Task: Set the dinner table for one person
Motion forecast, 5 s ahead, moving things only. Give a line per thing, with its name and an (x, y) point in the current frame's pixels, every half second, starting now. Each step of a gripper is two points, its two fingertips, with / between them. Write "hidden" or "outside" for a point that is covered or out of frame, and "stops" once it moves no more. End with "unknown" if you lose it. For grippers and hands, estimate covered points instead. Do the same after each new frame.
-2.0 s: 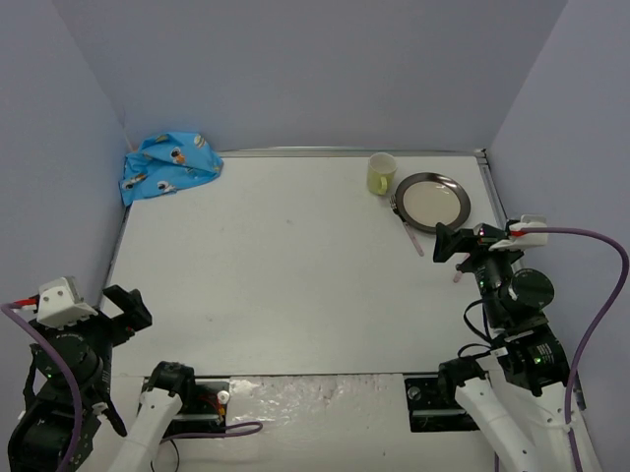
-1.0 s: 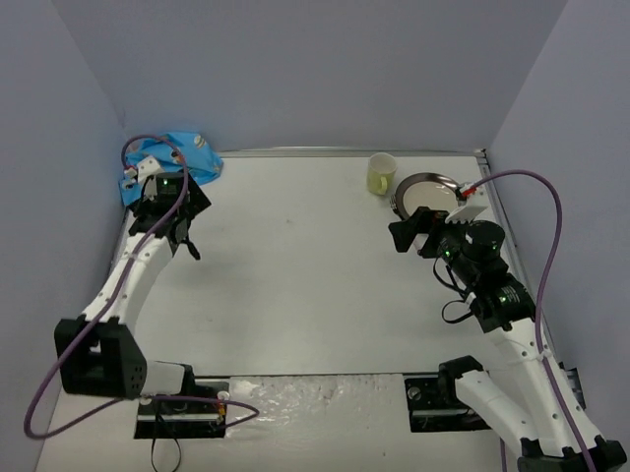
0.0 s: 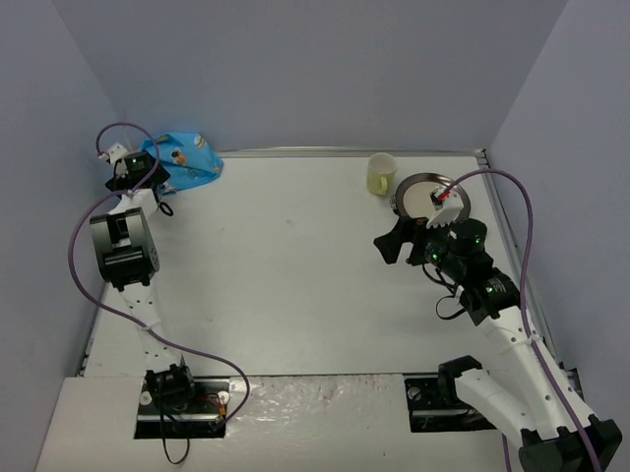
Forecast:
blue patterned placemat: (169, 166) (169, 166) (169, 166) (175, 171) (217, 180) (277, 193) (256, 280) (253, 286) (249, 288) (243, 290) (240, 292)
robot's left gripper: (135, 195)/(156, 176) (140, 193)/(159, 175) (149, 190)/(157, 183) (156, 186)/(156, 186) (212, 120)/(212, 120) (206, 114)/(206, 114) (226, 264)/(226, 264) (211, 286)/(211, 286) (204, 286)/(204, 286) stops
robot's right gripper: (377, 240)/(407, 235) (372, 245)/(401, 242) (370, 246)/(399, 243) (373, 246)/(401, 240) (374, 234)/(402, 230) (381, 221)/(411, 216) (355, 257)/(383, 255) (328, 291)/(347, 287) (317, 296)/(334, 289) (319, 291)/(331, 284) (318, 291)/(320, 290)

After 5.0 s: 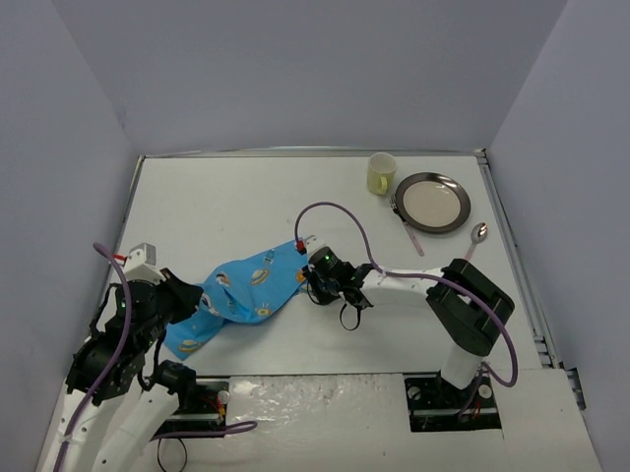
blue patterned placemat: (240, 292) (232, 291) (263, 158) (281, 206) (282, 256) (282, 256) (282, 256) (276, 253) (264, 254) stops
robot's left gripper: (201, 287)/(201, 287) (199, 251)/(199, 251) (163, 109)/(163, 109) (196, 232)/(196, 232) (182, 293)/(201, 276) (202, 254)/(228, 242) (210, 268)/(236, 256) (200, 265)/(226, 253) (176, 261)/(201, 248) (187, 252)/(217, 241) (194, 277)/(221, 262)
robot's right gripper: (318, 291)/(319, 290) (318, 257)/(318, 257) (359, 97)/(359, 97) (368, 216)/(368, 216) (365, 273)/(384, 271) (340, 226)/(367, 223) (342, 257)/(369, 252) (339, 261)/(366, 258) (310, 282)/(337, 277) (333, 268)/(362, 266) (333, 251)/(361, 250)

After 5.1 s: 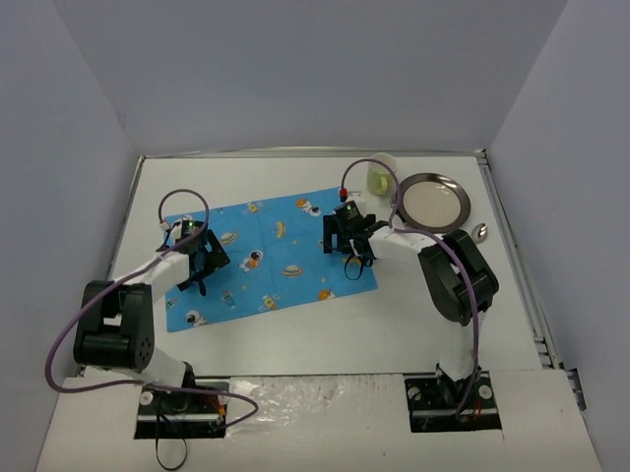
blue patterned placemat: (266, 257) (273, 265) (273, 265) (274, 264) (278, 260) stops
robot's left gripper: (194, 281)/(221, 265) (204, 302)/(231, 283) (190, 250)/(225, 242) (174, 263)/(211, 258) (167, 265)/(203, 260) (166, 267)/(202, 260) (164, 265)/(200, 257) (159, 263)/(195, 254) (154, 265)/(191, 255) stops
robot's right gripper: (334, 246)/(361, 245) (339, 223)/(365, 221) (340, 215)/(357, 210) (337, 213)/(348, 209) (341, 201)/(341, 201) (342, 194)/(344, 193) (371, 170)/(389, 169) (443, 199)/(467, 221) (444, 213)/(458, 236) (440, 213)/(449, 235) (442, 215)/(444, 225)

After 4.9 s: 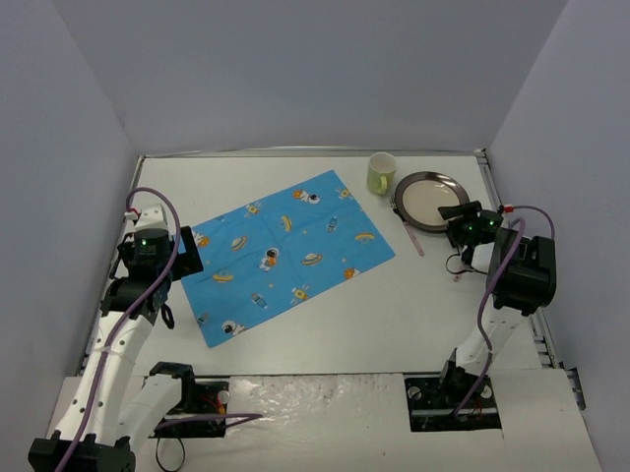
metal-rimmed plate: (432, 202) (432, 205) (452, 185) (373, 160) (292, 219) (279, 227) (277, 236) (278, 241) stops
robot's right gripper: (441, 212)/(445, 225) (448, 228)/(448, 228) (465, 215)/(465, 216) (409, 180)/(409, 181) (326, 224)/(326, 225) (310, 230)/(311, 230) (307, 237)/(307, 237) (307, 241)/(308, 242) (308, 244)/(311, 246) (320, 241)/(334, 246) (370, 169)/(396, 169)

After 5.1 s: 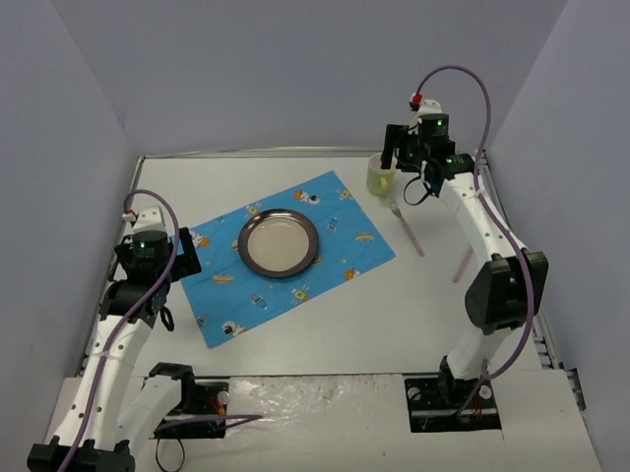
light green mug: (382, 174) (382, 174) (382, 174) (380, 172) (371, 163) (346, 170) (326, 179) stops
robot's right gripper: (384, 158)/(410, 158) (377, 186)/(400, 183) (383, 188)/(392, 187) (387, 185)/(389, 185) (382, 178)/(384, 177) (348, 181)/(350, 179) (336, 186)/(337, 184) stops

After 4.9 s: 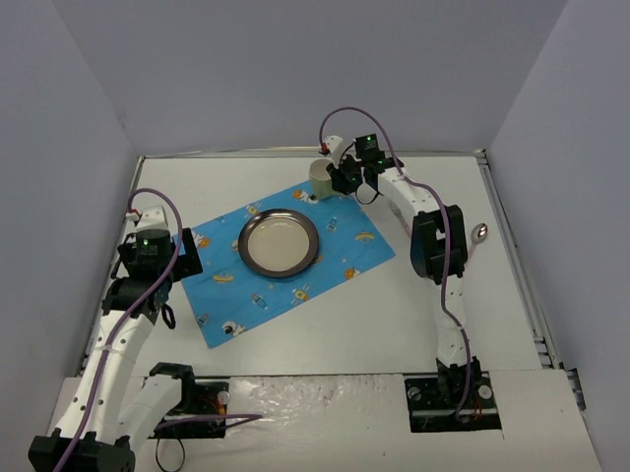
pink-handled spoon: (471, 251) (471, 251) hidden (471, 251) (471, 251) (471, 251) (467, 248) (459, 242) (396, 222) (362, 232) (351, 222)
robot's right gripper: (336, 186)/(338, 184) (336, 188)/(345, 177) (354, 176)/(372, 160) (404, 209)/(433, 208) (449, 243)/(476, 256) (458, 254)/(479, 267) (461, 260)/(473, 266) (468, 259)/(469, 259) (403, 223)/(404, 223) (366, 243)/(367, 242) (353, 231)/(355, 231)

